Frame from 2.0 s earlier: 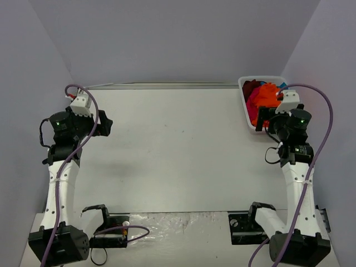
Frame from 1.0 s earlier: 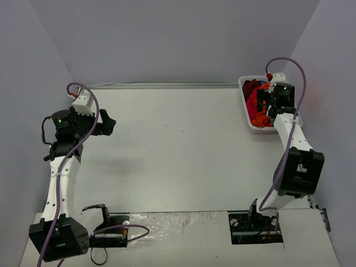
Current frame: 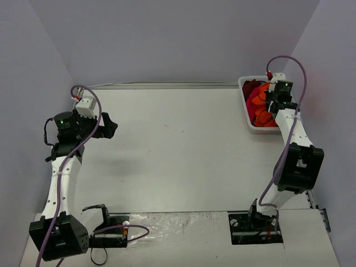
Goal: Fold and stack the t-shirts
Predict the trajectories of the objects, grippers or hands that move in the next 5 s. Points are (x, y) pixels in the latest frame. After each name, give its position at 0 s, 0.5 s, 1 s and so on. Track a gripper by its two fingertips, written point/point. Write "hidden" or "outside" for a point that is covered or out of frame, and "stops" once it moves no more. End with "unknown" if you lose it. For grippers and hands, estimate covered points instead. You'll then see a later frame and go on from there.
orange t-shirt: (269, 105) (260, 95) (212, 143) (194, 162) (194, 162) (194, 162) (194, 162) (194, 162) (192, 161) (176, 148) (159, 149)
robot's left gripper: (99, 123)/(117, 125) (99, 122)/(116, 125) (98, 122)/(116, 124) (103, 123)/(119, 127) (135, 134)/(146, 146) (154, 123)/(164, 135) (164, 127)/(172, 135) (173, 135)/(176, 139) (174, 137)/(174, 137) (155, 119)/(155, 119) (135, 147)/(135, 147)
robot's right gripper: (272, 106)/(272, 106) (270, 72)/(271, 71) (217, 108)/(228, 95) (212, 143)/(221, 127) (214, 160)/(224, 146) (221, 156)/(233, 143) (223, 155)/(236, 143) (223, 155)/(235, 143) (223, 155)/(235, 143) (221, 157)/(232, 145) (205, 158)/(213, 148)

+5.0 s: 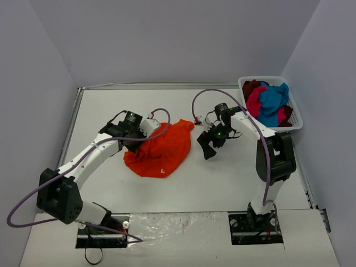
orange t-shirt: (159, 149) (158, 150) (155, 153) (172, 146) (170, 152) stops
robot's left gripper: (135, 147)/(135, 147) (132, 145)/(132, 145) (131, 149)/(131, 149) (146, 165)/(146, 166) (166, 169)/(166, 182) (151, 136)/(159, 146) (144, 130)/(154, 136) (142, 132)/(151, 137) (142, 134)/(151, 139) (146, 138)/(153, 141) (146, 146)/(151, 149)
robot's right gripper: (205, 158)/(213, 148) (188, 152)/(193, 145) (185, 155)/(185, 155) (191, 120)/(191, 120) (188, 136)/(195, 131) (191, 138)/(197, 130) (186, 141)/(189, 136) (182, 143)/(185, 138) (185, 141)/(185, 141) (193, 137)/(193, 137) (195, 137)/(195, 137)

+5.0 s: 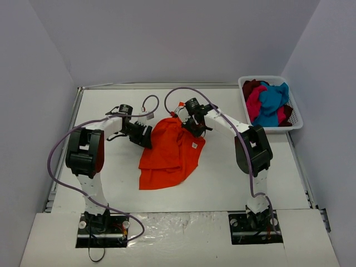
orange t-shirt: (170, 151) (171, 151) (177, 136) (176, 131) (170, 124) (177, 140) (181, 148) stops
robot's left gripper: (146, 146)/(151, 149) (148, 151)/(148, 151) (125, 113)/(125, 113) (111, 121)/(111, 121) (103, 107)/(103, 107) (118, 142)/(120, 145) (132, 160)/(134, 173) (129, 159)/(132, 170) (129, 168)/(130, 171) (127, 171)/(128, 174) (126, 171)/(127, 173)
robot's right gripper: (195, 137)/(195, 137) (201, 134)/(201, 134) (223, 100)/(223, 100) (231, 99)/(231, 99) (238, 90)/(238, 90) (236, 111)/(236, 111) (234, 120)/(234, 120) (231, 126)/(231, 126) (229, 128)/(229, 128) stops

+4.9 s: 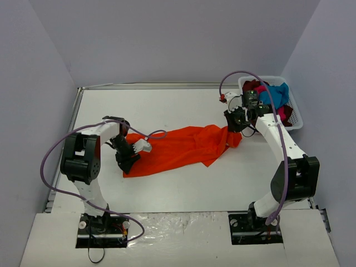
orange t-shirt: (181, 150) (181, 151) (182, 138) (182, 132) (181, 136) (178, 132) (176, 119) (175, 124) (176, 127) (176, 127) (176, 119)
robot's left gripper: (126, 170)/(127, 174) (126, 176)/(126, 176) (121, 131)/(121, 131) (93, 101)/(93, 101) (81, 107)/(81, 107) (103, 95)/(103, 95) (101, 104)/(101, 104) (116, 149)/(116, 149) (117, 148)/(117, 148) (117, 148)/(117, 148) (112, 103)/(112, 103)
robot's right gripper: (229, 129)/(229, 129) (229, 130)/(229, 130) (232, 107)/(232, 107) (243, 90)/(243, 90) (261, 91)/(261, 91) (237, 89)/(237, 89) (238, 105)/(238, 105) (226, 150)/(233, 143) (217, 143)/(221, 139) (217, 144)/(217, 144) (226, 95)/(226, 95)

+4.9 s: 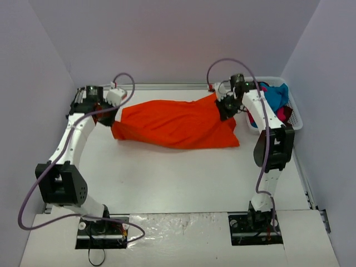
orange t-shirt: (176, 123) (177, 105) (178, 114) (178, 149) (178, 115) (178, 93) (180, 144) stops
robot's left gripper: (113, 122)/(113, 122) (107, 71)/(107, 71) (83, 119)/(83, 119) (86, 88)/(86, 88) (106, 77)/(106, 77) (85, 112)/(85, 112) (75, 105)/(75, 105) (103, 91)/(103, 91) (106, 102)/(122, 110) (106, 113)/(122, 122) (105, 122)/(121, 130)
robot's right gripper: (222, 119)/(222, 119) (236, 70)/(236, 70) (265, 98)/(265, 98) (258, 76)/(258, 76) (245, 57)/(245, 57) (260, 94)/(260, 94) (276, 94)/(276, 94) (248, 81)/(248, 81) (228, 101)/(244, 94) (224, 107)/(224, 107) (202, 97)/(202, 97)

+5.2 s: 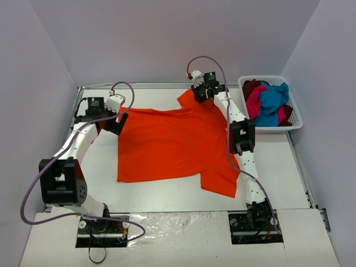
orange t-shirt: (180, 143) (180, 143) (181, 142) (181, 141) (181, 141) (181, 141) (181, 141) (181, 140) (178, 132) (177, 127) (176, 126)
robot's left gripper: (103, 121)/(120, 129) (96, 123)/(114, 130) (97, 125)/(114, 132) (98, 127)/(115, 133) (98, 125)/(116, 132) (126, 137)/(131, 141) (138, 132)/(138, 132) (139, 128)/(139, 128) (138, 123)/(138, 123) (138, 113)/(138, 113) (124, 107)/(134, 110)
robot's right gripper: (194, 99)/(194, 99) (183, 101)/(183, 101) (194, 91)/(194, 91) (204, 88)/(204, 88) (211, 73)/(212, 72) (225, 127)/(225, 127) (222, 147)/(222, 147) (220, 147)/(220, 147) (216, 137)/(216, 137) (214, 131)/(214, 131) (216, 136)/(218, 134)

